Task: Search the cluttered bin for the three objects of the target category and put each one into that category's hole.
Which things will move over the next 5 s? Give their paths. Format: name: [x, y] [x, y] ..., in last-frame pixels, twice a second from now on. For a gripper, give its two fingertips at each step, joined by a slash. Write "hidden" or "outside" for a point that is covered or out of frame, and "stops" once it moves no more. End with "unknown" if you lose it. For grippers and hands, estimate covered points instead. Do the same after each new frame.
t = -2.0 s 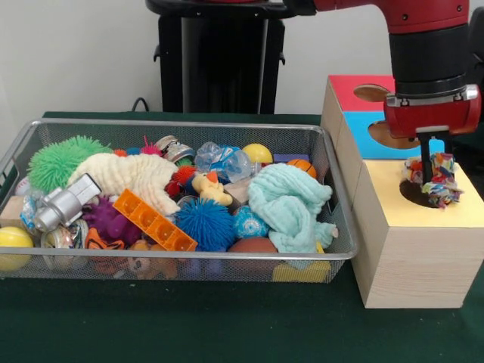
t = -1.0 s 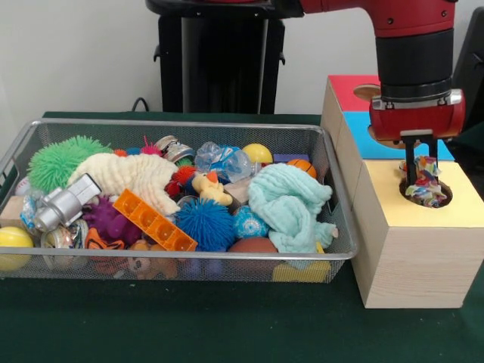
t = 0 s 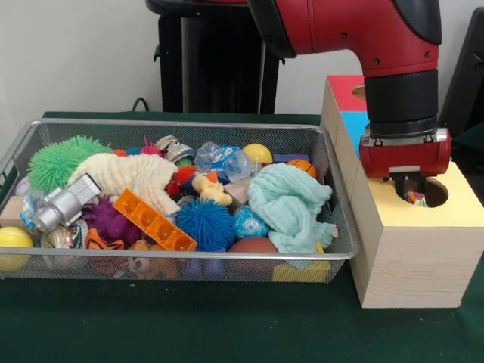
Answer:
crumpled multicoloured wrapper: [415, 206] [415, 209] [416, 209] [418, 210] [419, 209] [420, 205] [427, 181] [425, 160] stops
wooden three-hole sorting box: [399, 194] [399, 194] [399, 194] [399, 194] [399, 193] [399, 191] [400, 187] [401, 177] [401, 177] [401, 177] [402, 172]
gripper: [409, 223]/[407, 223] [409, 230]/[407, 230] [409, 230]/[407, 230] [429, 232]/[405, 233] [428, 231]/[404, 232] [427, 227]/[404, 228] [430, 190]/[404, 190] [428, 167]/[401, 167] stops

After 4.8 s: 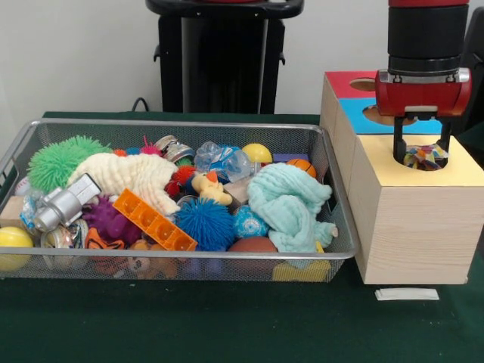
wooden three-hole sorting box: [401, 177] [404, 159] [408, 129] [411, 100] [411, 100] [409, 113] [405, 131] [404, 137] stops
gripper: [428, 166]/[400, 166] [428, 136]/[400, 135] [432, 72]/[405, 70] [432, 55]/[405, 51] [431, 55]/[404, 51] [430, 60]/[403, 57] [424, 90]/[396, 87] stops

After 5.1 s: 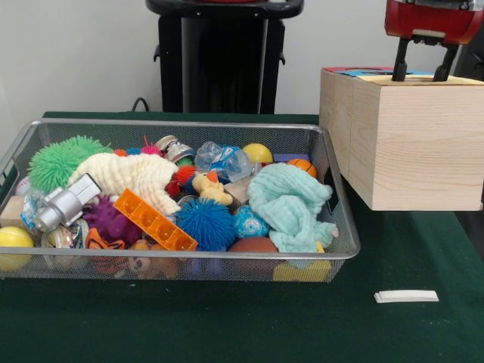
wooden three-hole sorting box: [404, 137] [404, 138] [403, 140] [403, 141] [404, 138] [406, 128] [407, 122] [407, 122] [407, 122] [406, 122] [405, 129]
gripper: [424, 92]/[396, 88] [424, 92]/[396, 88] [424, 95]/[396, 92] [424, 99]/[396, 95] [424, 97]/[396, 93] [425, 83]/[397, 80] [426, 73]/[398, 70] [426, 73]/[398, 70] [426, 73]/[398, 69] [425, 73]/[398, 70] [424, 78]/[396, 75]

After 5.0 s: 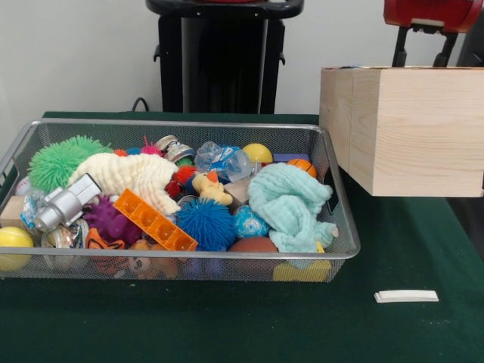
wooden three-hole sorting box: [405, 129] [404, 135] [402, 149] [400, 174] [398, 183] [398, 185] [397, 192] stops
gripper: [424, 78]/[396, 75] [423, 88]/[395, 85] [424, 102]/[396, 99] [426, 157]/[398, 154] [425, 186]/[397, 183] [425, 187]/[397, 185] [409, 186]/[405, 186] [380, 186]/[380, 186] [374, 147]/[374, 147] [360, 84]/[360, 84] [227, 134]/[227, 134]

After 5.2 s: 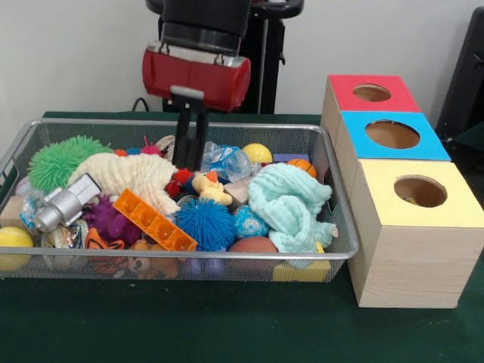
gripper: [180, 167]/[180, 167] [221, 176]/[221, 176] [263, 161]/[263, 161] [232, 158]/[232, 158] [241, 176]/[241, 176] [213, 170]/[213, 170] [161, 161]/[161, 161] [162, 163]/[162, 163] [136, 160]/[136, 160] [107, 161]/[107, 161] [108, 171]/[108, 171]

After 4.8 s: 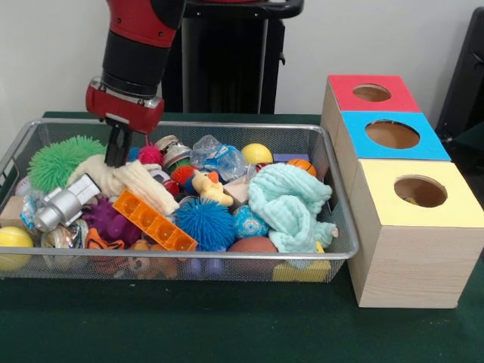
green spiky ball: [55, 168] [55, 168] [55, 168] [55, 168] [55, 168] [55, 168] [55, 168] [56, 168] [58, 166] [65, 164] [68, 163]
gripper: [109, 164]/[109, 164] [104, 175]/[104, 175] [96, 181]/[96, 181] [92, 176]/[89, 175] [106, 180]/[77, 171] [107, 183]/[77, 175] [72, 184]/[43, 176] [46, 181]/[19, 173] [67, 180]/[40, 173] [92, 174]/[67, 169] [94, 174]/[70, 168]

